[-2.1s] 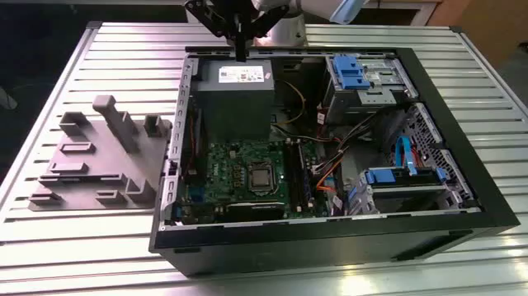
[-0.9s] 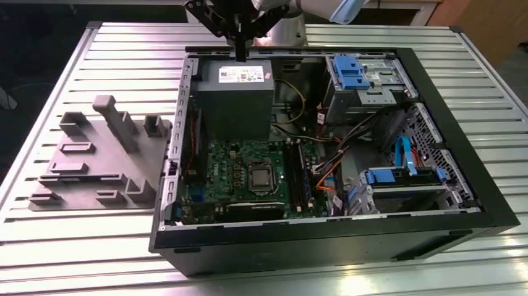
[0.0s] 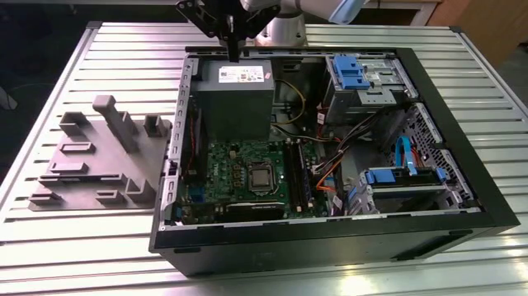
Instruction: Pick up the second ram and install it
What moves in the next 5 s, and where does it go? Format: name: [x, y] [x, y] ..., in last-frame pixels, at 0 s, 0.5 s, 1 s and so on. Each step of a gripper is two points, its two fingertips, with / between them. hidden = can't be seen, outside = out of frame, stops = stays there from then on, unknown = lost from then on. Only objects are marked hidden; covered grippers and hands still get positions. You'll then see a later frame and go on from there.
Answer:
gripper: [236, 70]/[236, 70] [231, 71]/[231, 71] [226, 71]/[226, 71] [223, 72]/[223, 72] [216, 73]/[216, 73] [208, 75]/[208, 75] [199, 76]/[199, 76] [189, 78]/[189, 78] [177, 79]/[177, 79] [167, 81]/[167, 81] [158, 82]/[158, 82]

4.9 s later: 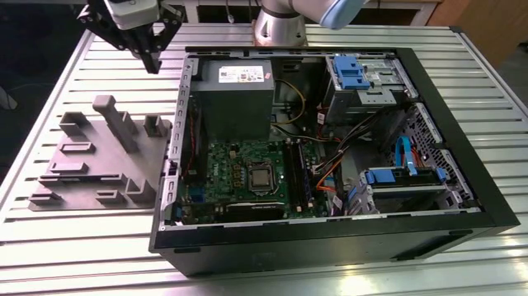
gripper: [160, 82]/[160, 82] [153, 83]/[152, 83] [145, 84]/[145, 84] [138, 86]/[138, 86] [137, 87]/[137, 87] [136, 89]/[136, 89] [136, 93]/[136, 93] [135, 96]/[135, 96] [135, 100]/[134, 100] [133, 105]/[133, 105] [131, 110]/[131, 110]

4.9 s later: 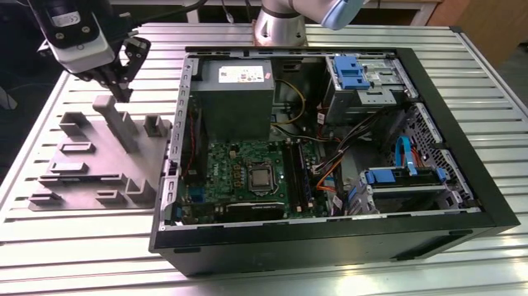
gripper: [132, 109]/[131, 109] [130, 113]/[130, 113] [128, 116]/[128, 116] [126, 119]/[126, 119] [124, 122]/[124, 122] [123, 125]/[123, 125] [121, 128]/[120, 128] [118, 130]/[118, 130] [116, 133]/[116, 133] stops

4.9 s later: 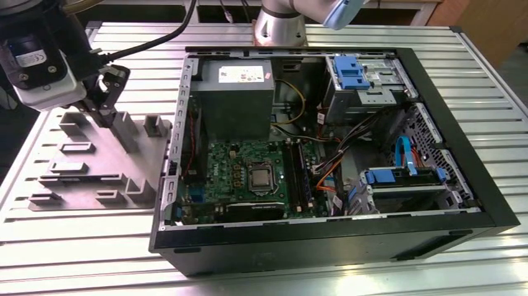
gripper: [115, 134]/[115, 134] [114, 135]/[113, 135] [111, 138]/[110, 138] [103, 140]/[103, 140] [91, 143]/[91, 143] [81, 145]/[81, 145] [75, 146]/[75, 146] [68, 146]/[68, 146] [64, 147]/[64, 147] [63, 145]/[63, 145] [59, 146]/[59, 146]

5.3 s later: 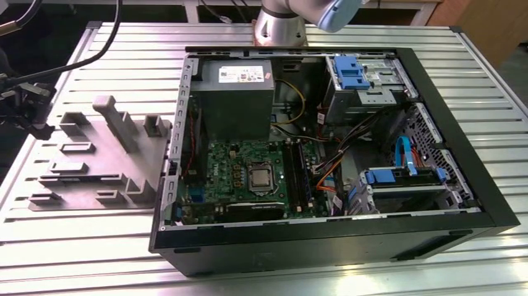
gripper: [57, 147]/[57, 147] [53, 146]/[52, 146] [48, 146]/[48, 146] [46, 149]/[46, 149] [48, 151]/[48, 151] [50, 154]/[50, 154] [52, 156]/[52, 156] stops

